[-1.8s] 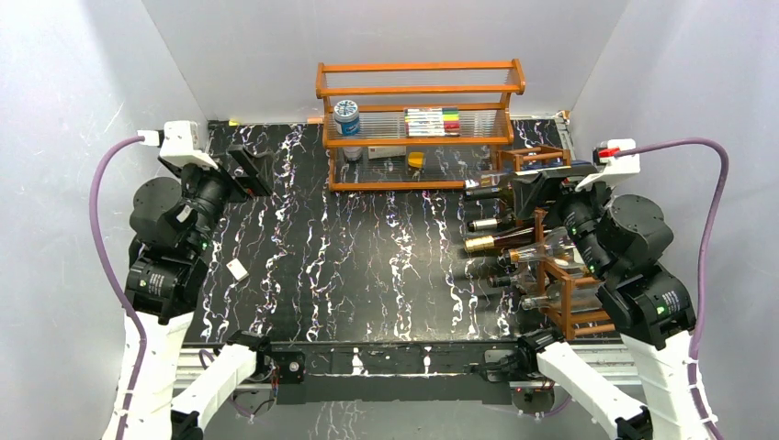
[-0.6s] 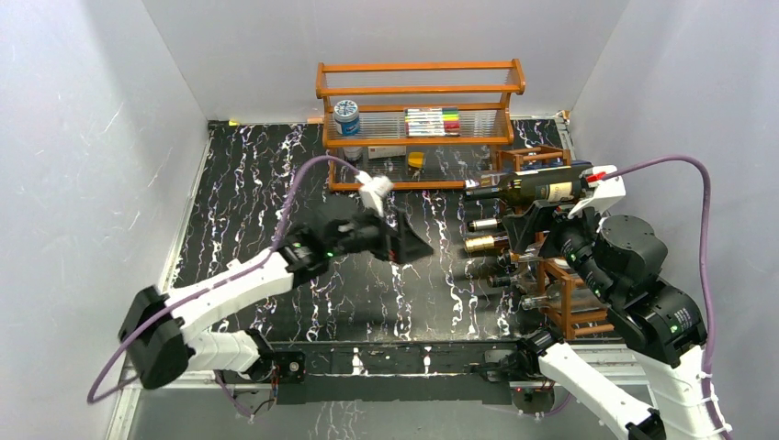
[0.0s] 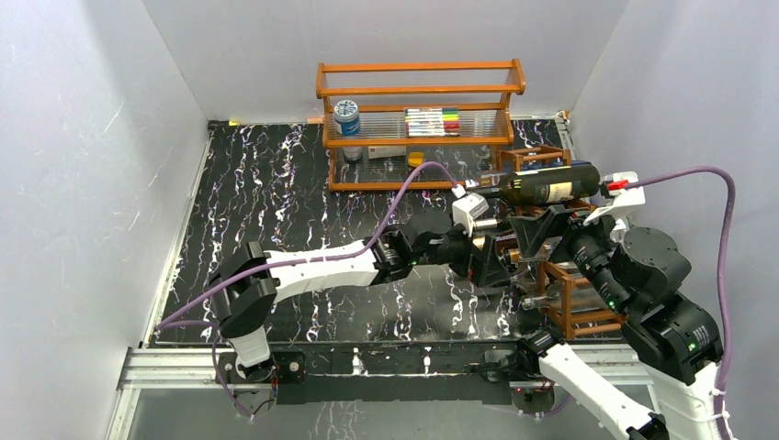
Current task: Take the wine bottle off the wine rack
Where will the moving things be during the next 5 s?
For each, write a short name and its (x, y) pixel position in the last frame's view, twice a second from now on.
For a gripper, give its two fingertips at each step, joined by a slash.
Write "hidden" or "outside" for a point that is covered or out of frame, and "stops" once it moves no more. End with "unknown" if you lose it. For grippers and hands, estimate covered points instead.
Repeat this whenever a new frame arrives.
robot's left gripper: (484, 258)/(509, 276) (500, 254)/(527, 269) (512, 255)/(536, 269) (528, 252)/(548, 264) (533, 256)/(548, 265) (540, 258)/(551, 265) (535, 261)/(549, 269) (543, 268)/(550, 273) (542, 268)/(549, 271) (543, 260)/(549, 260) (533, 259)/(539, 257)
robot's right gripper: (511, 215)/(552, 211) (515, 219)/(556, 214) (517, 221)/(558, 216) (520, 223)/(561, 217) (524, 224)/(565, 218) (525, 223)/(567, 218) (527, 224)/(570, 219) (528, 224)/(571, 219) (533, 223)/(576, 217) stops

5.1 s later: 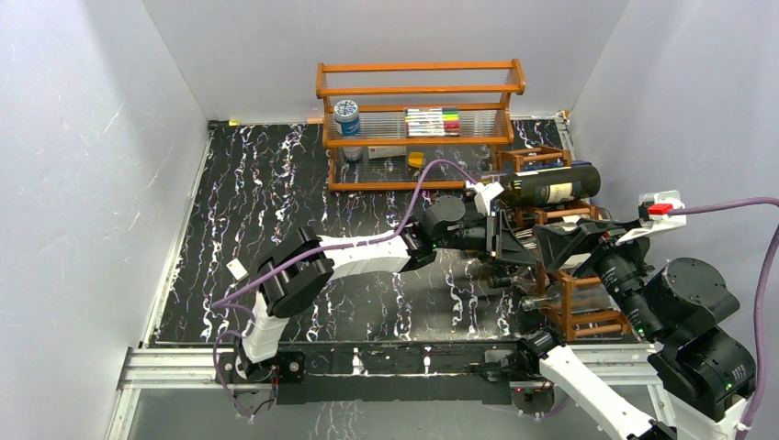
clear glass bottle: (570, 243) (570, 243) (570, 242) (570, 241) (570, 241) (569, 239) (568, 237) (568, 234) (565, 226) (550, 205) (502, 159)
robot's left gripper: (529, 262)/(534, 260) (526, 263)/(531, 261) (526, 260)/(538, 259) (529, 261)/(536, 262) (532, 262)/(538, 260) (535, 256)/(541, 252) (534, 255)/(539, 250) (532, 251)/(537, 246) (528, 240)/(532, 235) (495, 206)/(498, 201) (445, 176)/(447, 169)
robot's right gripper: (534, 222)/(577, 216) (534, 222)/(577, 216) (534, 222)/(577, 216) (532, 222)/(575, 216) (532, 222)/(575, 216) (532, 222)/(575, 216) (531, 219)/(574, 214) (531, 214)/(574, 208) (531, 212)/(573, 206) (523, 208)/(565, 200) (511, 199)/(553, 191)

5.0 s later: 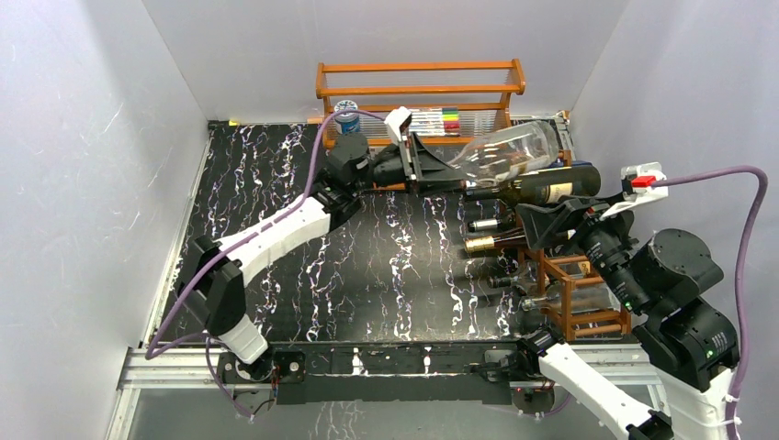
clear glass bottle: (499, 156) (441, 144) (408, 174) (384, 236) (360, 265) (337, 279) (324, 276) (318, 271) stops
robot's left gripper: (462, 182)/(464, 176) (411, 172)/(413, 164) (381, 201)/(383, 194) (363, 254)/(367, 247) (348, 276)/(354, 270) (328, 282)/(337, 275) (307, 278)/(319, 271) (305, 265)/(323, 255) (296, 258)/(333, 240) (284, 217)/(319, 227) (297, 227)/(328, 246)
robot's right gripper: (517, 201)/(558, 194) (497, 197)/(537, 188) (479, 201)/(517, 192) (468, 205)/(504, 195) (417, 233)/(444, 217) (358, 289)/(373, 257) (340, 276)/(356, 244) (349, 264)/(369, 231) (370, 268)/(392, 238) (376, 275)/(400, 250) (382, 255)/(411, 234)

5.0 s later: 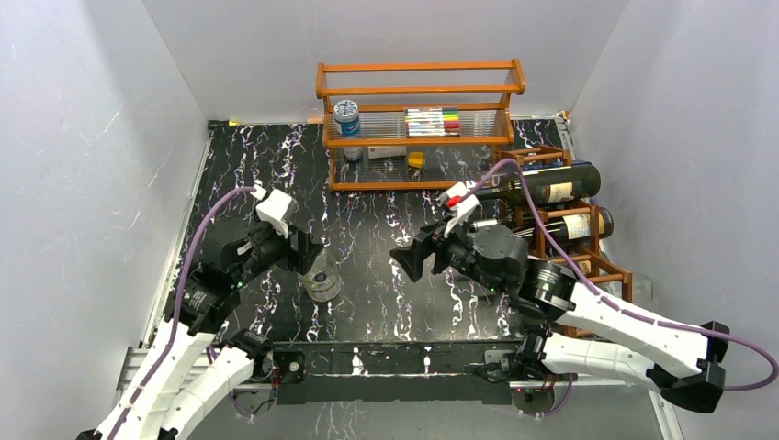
clear glass bottle: (318, 270) (318, 266) (319, 241) (319, 216) (320, 192) stops
robot's left gripper: (299, 229)/(324, 243) (308, 231)/(318, 236) (302, 213)/(313, 215) (304, 175)/(315, 176) (311, 154)/(321, 155) (284, 154)/(322, 154) (286, 151)/(327, 157) (286, 154)/(327, 162) stops
robot's right gripper: (391, 249)/(420, 228) (408, 243)/(439, 222) (424, 237)/(456, 217) (430, 237)/(464, 218) (440, 239)/(474, 221) (446, 233)/(483, 216) (461, 232)/(502, 216) (480, 233)/(514, 204) (493, 215)/(512, 179) (492, 202)/(507, 167) (481, 200)/(489, 166)

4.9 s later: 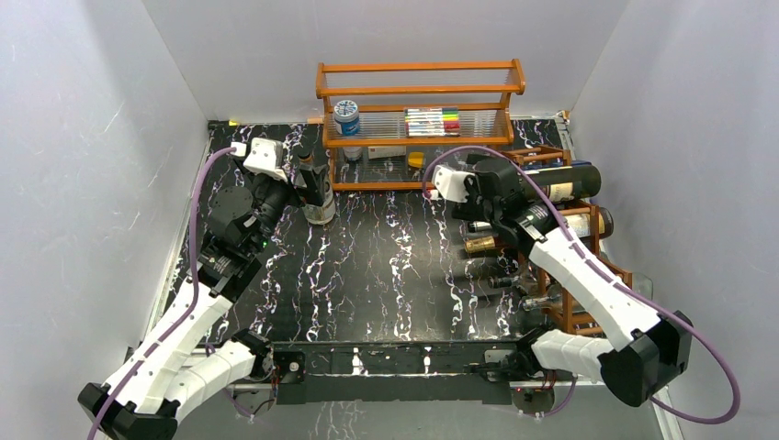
dark green wine bottle: (543, 186) (542, 183) (541, 180) (534, 169) (521, 165) (456, 178) (376, 197) (359, 189) (349, 188) stops
robot's left gripper: (284, 156)/(326, 164) (283, 155)/(325, 164) (284, 157)/(326, 166) (288, 158)/(330, 167) (291, 159)/(332, 168) (285, 158)/(327, 166) (248, 159)/(293, 156) (237, 165)/(282, 158) stops
robot's right gripper: (485, 198)/(497, 162) (482, 198)/(486, 171) (483, 186)/(485, 174) (489, 170)/(495, 158) (510, 123)/(524, 114) (495, 118)/(512, 110) (412, 146)/(423, 138) (350, 161)/(360, 154) (340, 153)/(350, 147) (327, 154)/(337, 148) (317, 151)/(345, 131)

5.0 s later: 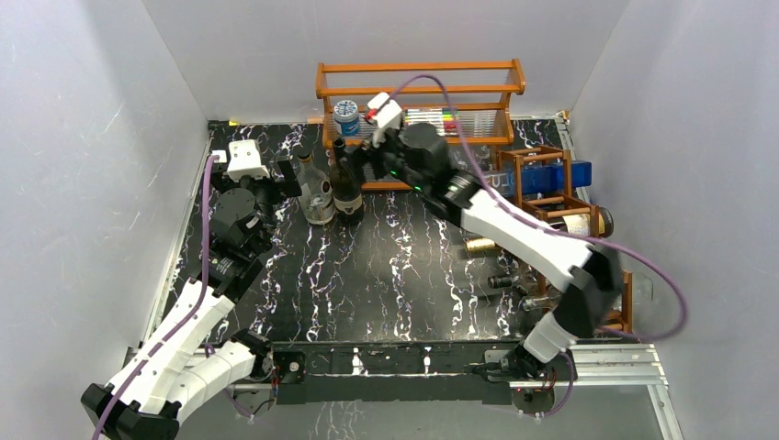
gold-capped wine bottle: (549, 231) (549, 231) (549, 231) (549, 231) (549, 231) (549, 231) (549, 231) (549, 231) (549, 231) (545, 231) (529, 236)
robot's left gripper: (241, 165)/(286, 159) (247, 166)/(291, 160) (254, 167)/(297, 162) stops
robot's right gripper: (342, 159)/(371, 136) (439, 237)/(468, 207) (498, 269)/(525, 235) (512, 282)/(529, 243) (501, 270)/(509, 232) (493, 255)/(493, 223) (499, 250)/(498, 223) (498, 243)/(497, 225) (497, 244)/(496, 229) (490, 245)/(489, 230) (470, 250)/(469, 235)

